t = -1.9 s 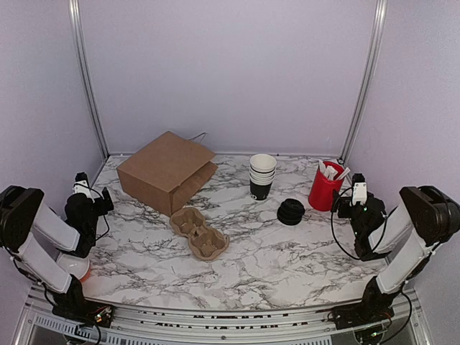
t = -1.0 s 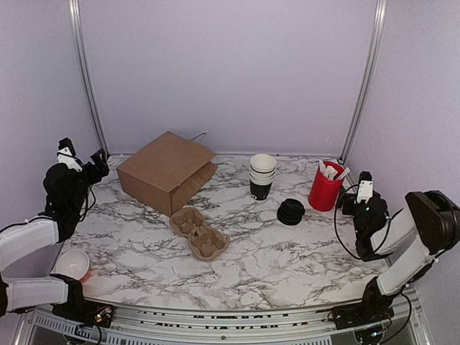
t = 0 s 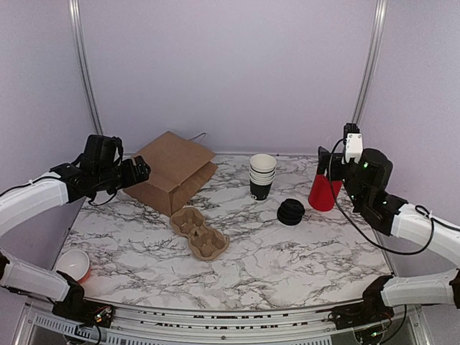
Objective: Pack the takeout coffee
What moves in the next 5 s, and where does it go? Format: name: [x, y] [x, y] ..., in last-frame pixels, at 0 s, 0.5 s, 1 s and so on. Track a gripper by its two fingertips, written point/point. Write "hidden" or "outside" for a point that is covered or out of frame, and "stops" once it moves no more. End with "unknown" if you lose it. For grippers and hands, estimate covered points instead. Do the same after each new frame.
brown paper bag: [167, 172] [167, 172] [167, 172] [165, 176] [161, 184] [158, 187] [158, 191] [156, 189] [153, 184] [152, 181] [152, 177]
robot's left gripper: [124, 180]/[148, 169] [138, 196]/[160, 179] [138, 197]/[153, 176] [134, 207]/[146, 186] [124, 207]/[129, 196] [123, 200]/[123, 200] [122, 201]/[122, 201] [117, 195]/[117, 195] [116, 189]/[116, 189] [115, 186]/[115, 186] [114, 183]/[114, 183]
robot's right gripper: [319, 148]/[349, 149] [300, 146]/[328, 147] [297, 145]/[324, 148] [294, 149]/[321, 150] [285, 153]/[311, 153] [222, 158]/[243, 152] [199, 160]/[216, 157] [200, 169]/[218, 168] [198, 182]/[214, 182] [197, 184]/[210, 185] [201, 177]/[206, 178]

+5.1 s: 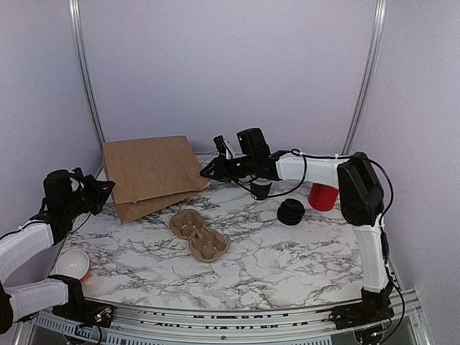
brown paper bag: [152, 177] [161, 172] [189, 187] [193, 191] [193, 190] [193, 190] [193, 190] [185, 190] [178, 191] stops
robot's left gripper: [114, 183]/[114, 183] [115, 184]/[115, 183] [136, 188]/[142, 174] [133, 186]/[142, 172] [133, 198]/[144, 186] [133, 200]/[144, 189] [133, 199]/[144, 187] [134, 201]/[144, 191] [133, 200]/[142, 191] [127, 201]/[137, 192] [125, 203]/[135, 196]
robot's right gripper: [201, 174]/[205, 176] [203, 152]/[203, 152] [206, 91]/[207, 91] [228, 172]/[249, 166] [246, 181]/[263, 185] [240, 179]/[254, 185] [235, 183]/[249, 188] [230, 175]/[240, 178] [225, 163]/[225, 163] [212, 175]/[226, 175] [212, 168]/[229, 168]

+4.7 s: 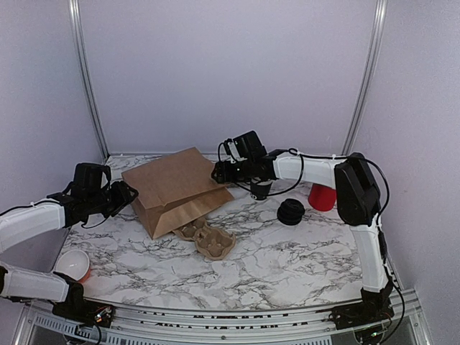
brown paper bag: [178, 191] [177, 191] [176, 191] [180, 186] [178, 177] [177, 169] [176, 176] [172, 184] [168, 185] stops
cardboard cup carrier: [202, 236] [200, 237] [199, 238] [200, 238] [207, 239] [214, 240] [225, 244] [230, 245] stops
robot's left gripper: [126, 201]/[137, 193] [125, 204]/[134, 197] [125, 207]/[133, 200] [125, 207]/[133, 201] [116, 184]/[127, 175] [116, 179]/[128, 170] [116, 177]/[128, 168] [102, 167]/[113, 156] [96, 167]/[107, 155] [89, 166]/[101, 153] [85, 167]/[96, 154]
robot's right gripper: [214, 176]/[231, 176] [211, 169]/[228, 169] [210, 176]/[220, 177] [209, 164]/[209, 164] [203, 130]/[203, 130] [193, 139]/[194, 139] [197, 163]/[197, 163] [180, 174]/[188, 162] [172, 167]/[190, 143] [213, 171]/[240, 147] [237, 239]/[254, 225]

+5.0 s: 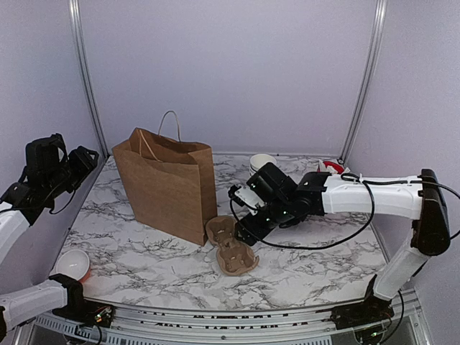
brown paper bag: [168, 185] [168, 186] [167, 186] [167, 186] [168, 186] [172, 186] [179, 188] [181, 191] [177, 194] stops
cardboard cup carrier: [230, 245] [234, 243] [238, 242] [243, 234] [251, 190] [225, 135] [158, 108] [133, 112] [167, 127] [170, 143] [171, 152]
robot's left gripper: [85, 167]/[97, 154] [86, 161]/[99, 146] [101, 160]/[114, 144] [106, 153]/[120, 137] [114, 156]/[125, 144] [123, 151]/[123, 150] [134, 144]/[134, 144] [138, 145]/[138, 145] [137, 143]/[137, 143] [135, 139]/[135, 139] [132, 138]/[135, 136]
robot's right gripper: [236, 236]/[254, 221] [238, 251]/[250, 243] [242, 250]/[242, 250] [254, 239]/[254, 239] [267, 208]/[267, 207] [254, 133]/[254, 133] [166, 117]/[167, 117] [147, 122]/[148, 121] [179, 136]/[180, 136] [189, 150]/[189, 150] [186, 159]/[187, 158]

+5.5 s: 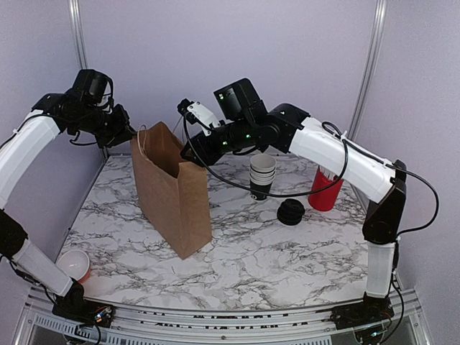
robot's left gripper: [132, 137]/[135, 134] [130, 135]/[137, 129] [100, 117]/[120, 101] [82, 153]/[105, 135] [103, 212]/[123, 194] [123, 217]/[140, 198] [138, 194]/[154, 175] [135, 186]/[152, 169] [124, 178]/[142, 162] [114, 176]/[135, 165] [105, 175]/[128, 167]
robot's right gripper: [182, 156]/[194, 147] [165, 161]/[183, 145] [200, 129]/[228, 111] [256, 162]/[283, 153] [237, 212]/[261, 200] [221, 229]/[244, 217] [194, 241]/[217, 226] [209, 226]/[234, 213] [238, 190]/[265, 181] [260, 164]/[285, 157] [246, 161]/[262, 154]

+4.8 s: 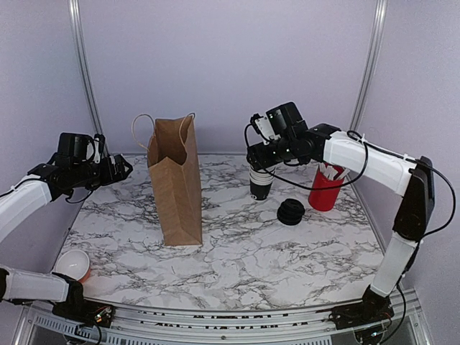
black paper cup with white rim: [262, 170] [262, 170] [262, 170] [262, 169] [262, 166] [262, 155] [259, 179] [256, 206] [253, 236] [249, 242] [249, 242]
robot's right gripper: [249, 159]/[269, 152] [251, 157]/[259, 153] [250, 160]/[258, 157] [250, 166]/[256, 164] [254, 161]/[254, 161] [252, 149]/[252, 149] [257, 133]/[257, 132] [243, 189]/[244, 188] [241, 230]/[241, 230] [234, 238]/[237, 236] [224, 237]/[238, 227]

